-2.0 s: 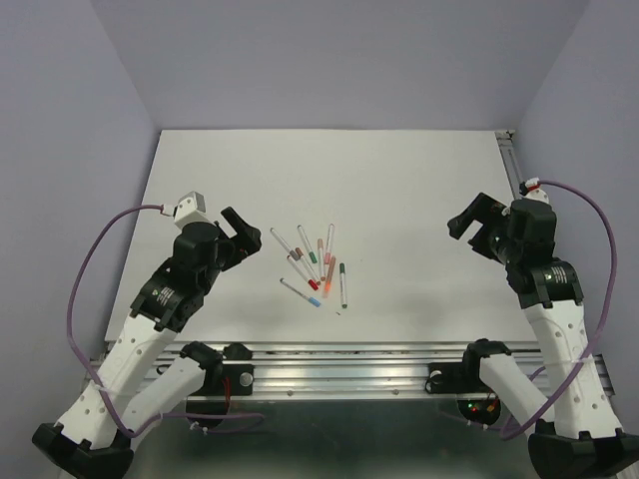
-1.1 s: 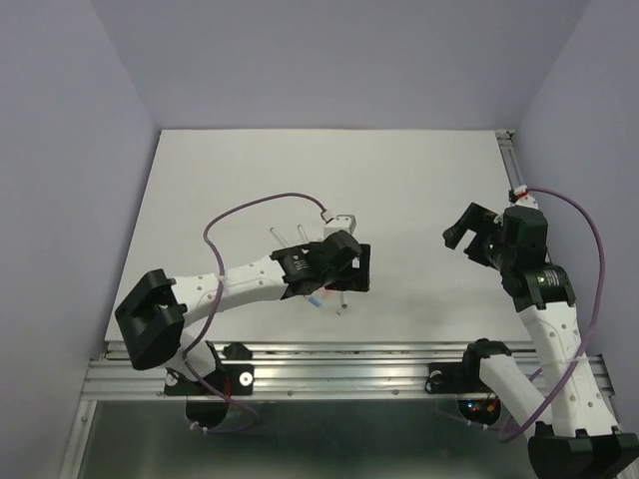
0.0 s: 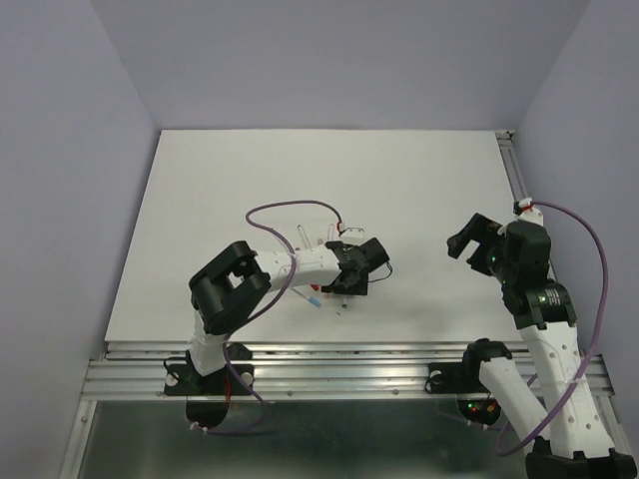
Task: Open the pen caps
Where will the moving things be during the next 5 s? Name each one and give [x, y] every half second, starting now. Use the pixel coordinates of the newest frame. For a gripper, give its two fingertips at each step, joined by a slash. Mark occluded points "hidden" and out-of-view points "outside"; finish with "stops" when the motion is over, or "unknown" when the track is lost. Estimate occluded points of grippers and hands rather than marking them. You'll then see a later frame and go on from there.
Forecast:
white marker body with dark green end: [343, 287] [345, 287] [345, 287] [361, 289] [370, 282] [381, 266] [385, 259] [386, 261] [387, 261] [382, 266] [385, 251]
dark green pen cap: hidden hidden hidden [372, 265] [377, 257] [387, 241] [391, 234] [391, 237] [391, 237] [388, 243] [393, 229]
robot's left gripper: [333, 288]/[355, 290] [341, 287]/[353, 288] [349, 285]/[352, 286] [363, 288]/[366, 289] [371, 278]/[374, 279] [384, 263]/[387, 264] [384, 257]/[387, 257] [386, 259]/[389, 260] [387, 260]/[390, 260] [383, 268]/[385, 268] [376, 269]/[378, 269]
robot's right gripper: [451, 238]/[483, 252] [451, 238]/[483, 252] [448, 241]/[480, 255] [413, 249]/[435, 251] [408, 245]/[422, 241] [395, 237]/[406, 237] [385, 237]/[392, 235] [383, 233]/[386, 233] stops

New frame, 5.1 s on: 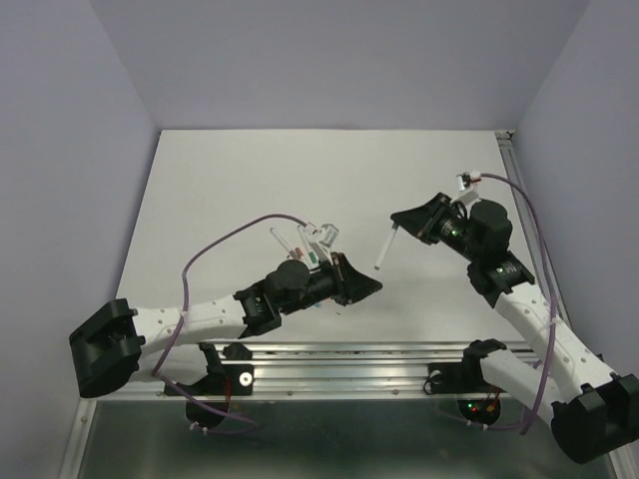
white marker body with dark green end: [386, 245] [397, 223] [392, 244] [390, 248] [389, 252] [388, 257] [393, 257] [390, 263] [384, 267] [386, 270] [388, 274]
dark green pen cap: [395, 224] [411, 203] [400, 221] [396, 226] [395, 230] [395, 235] [398, 236] [396, 241] [389, 244] [391, 246] [395, 249]
robot's left gripper: [380, 284]/[381, 284] [381, 305]/[383, 306] [376, 258]/[405, 271] [385, 255]/[398, 261] [389, 254]/[401, 260] [393, 256]/[396, 257] [399, 253]/[402, 254] [398, 259]/[400, 260] [389, 263]/[391, 264] [393, 264]/[396, 264] [393, 271]/[396, 272]
robot's right gripper: [393, 213]/[395, 214] [408, 193]/[411, 194] [395, 212]/[397, 212] [390, 219]/[392, 219] [388, 225]/[390, 226] [388, 229]/[390, 229] [386, 231]/[389, 231] [387, 231]/[389, 232] [376, 237]/[377, 238] [381, 231]/[383, 232] [382, 227]/[386, 229]

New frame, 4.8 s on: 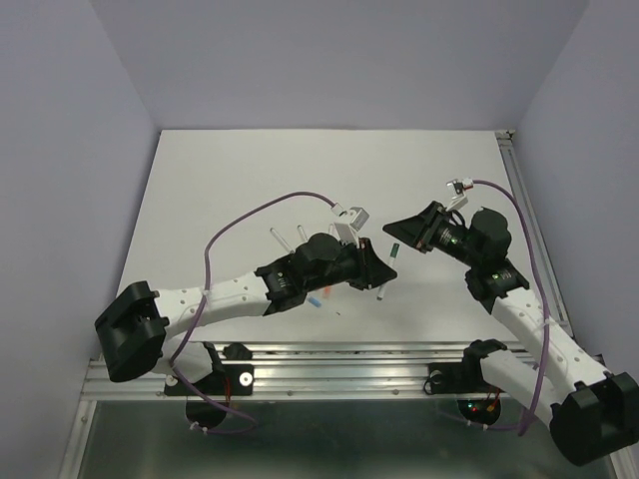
white marker body with dark green end: [387, 274] [389, 273] [390, 270] [390, 270] [388, 288] [377, 298] [326, 242] [248, 219] [233, 221] [233, 229] [233, 231]
dark green pen cap: [394, 250] [396, 248] [397, 246] [397, 246] [396, 246] hidden hidden hidden [424, 245] stops
robot's left gripper: [393, 271]/[396, 272] [394, 268]/[397, 269] [396, 267]/[399, 268] [397, 267]/[400, 268] [390, 271]/[393, 272] [389, 308]/[391, 309] [318, 226]/[322, 225] [239, 217]/[242, 216] [230, 222]/[233, 221] [224, 228]/[242, 224] [226, 224]/[253, 211]
robot's right gripper: [382, 227]/[385, 229] [382, 231]/[387, 233] [380, 236]/[383, 237] [381, 239]/[382, 239] [379, 237]/[380, 238] [402, 183]/[405, 184] [413, 204]/[416, 206] [426, 234]/[429, 235] [417, 238]/[430, 241] [409, 229]/[431, 235] [409, 208]/[441, 218]

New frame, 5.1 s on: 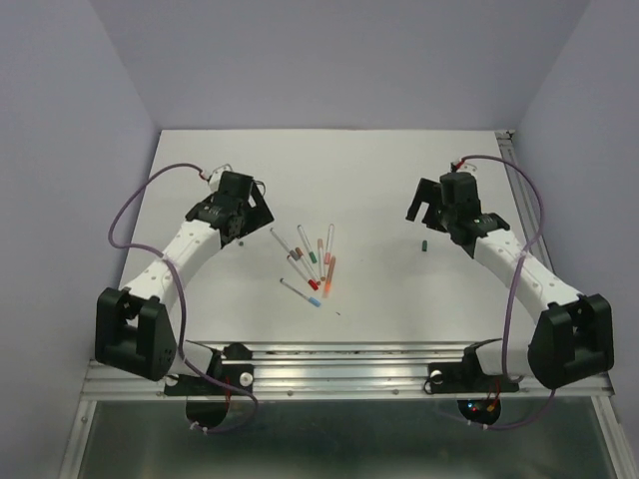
white marker body with blue end: [299, 291] [299, 291] [298, 293] [297, 294] [302, 289] [314, 272] [327, 255] [328, 254] [329, 254] [319, 246] [296, 228]
robot's left gripper: [236, 234]/[265, 219] [271, 292]/[296, 274] [277, 298]/[295, 282] [293, 292]/[296, 290] [298, 283]/[301, 280] [319, 254]/[323, 251] [326, 252]/[329, 249] [325, 252]/[328, 249] [325, 254]/[330, 250] [330, 251]/[332, 250] [320, 234]/[323, 232]
robot's right gripper: [411, 210]/[443, 220] [419, 221]/[452, 231] [420, 225]/[452, 235] [420, 225]/[452, 236] [392, 243]/[418, 244] [329, 300]/[345, 283] [325, 287]/[334, 280] [332, 282]/[333, 281] [331, 282]/[333, 281] [329, 279]/[332, 278] [325, 271]/[327, 269]

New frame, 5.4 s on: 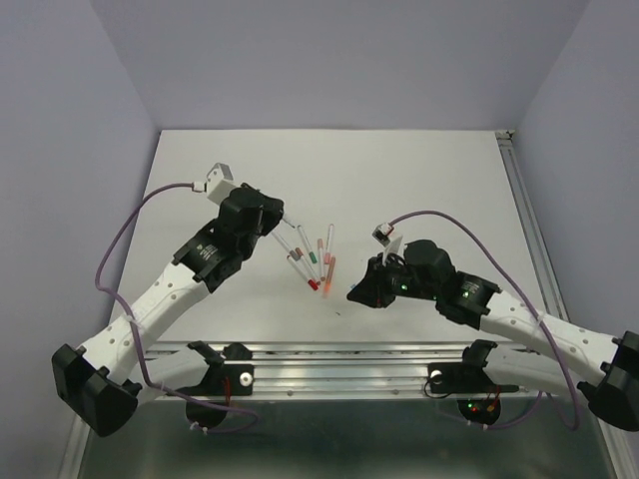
white marker body with blue end: [276, 212] [248, 230] [220, 252] [217, 252] [213, 247] [202, 228] [201, 236] [203, 235] hidden hidden hidden
light blue pen cap: [354, 288] hidden hidden [410, 272] stops
robot's left gripper: [277, 204]/[280, 202] [241, 228]/[244, 225] [215, 251]/[217, 248] [215, 253]/[216, 250] [212, 252]/[212, 248] [198, 238]/[201, 234] [200, 239]/[208, 231] [201, 239]/[216, 226] [254, 232]/[282, 217] [271, 244]/[291, 234] [274, 248]/[286, 241]
robot's right gripper: [346, 296]/[348, 295] [400, 262]/[403, 263] [411, 266]/[416, 267] [409, 265]/[418, 266] [406, 258]/[420, 260] [406, 260]/[419, 261] [406, 261]/[420, 262] [406, 257]/[424, 259] [406, 243]/[439, 248] [409, 246]/[443, 250] [411, 245]/[444, 250]

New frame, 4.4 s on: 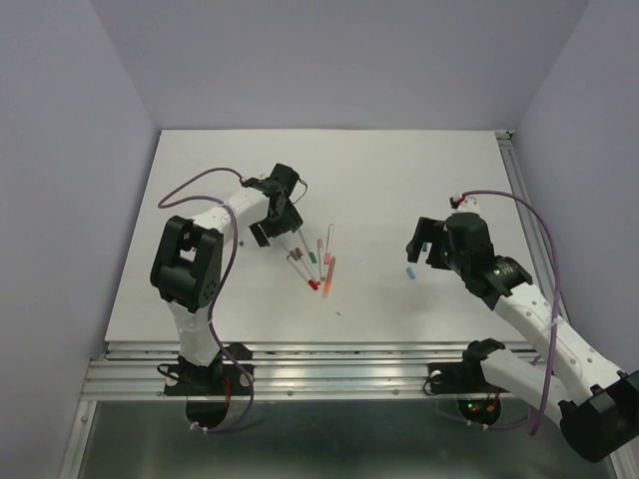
white marker with grey cap: [284, 243] [284, 243] [280, 245] [281, 240] [282, 227] [273, 220] [289, 228] [304, 228] [307, 230] [308, 232] [310, 234]
white marker with red cap: [303, 272] [303, 272] [287, 293] [290, 321] [292, 336] stops
robot's left gripper: [269, 244]/[292, 231] [271, 249]/[288, 240] [279, 244]/[281, 243] [280, 242]/[282, 240] [279, 220]/[281, 219] [263, 212]/[265, 210] [286, 223]/[289, 221] [305, 230]/[308, 228] [308, 231]/[311, 229] stops
robot's right gripper: [409, 246]/[442, 251] [411, 245]/[444, 250] [411, 245]/[444, 250] [404, 250]/[437, 252] [340, 309]/[360, 284] [313, 340]/[320, 304] [294, 293]/[318, 262] [302, 261]/[325, 247] [304, 259]/[319, 251] [315, 253]/[319, 251] [313, 251]/[317, 249]

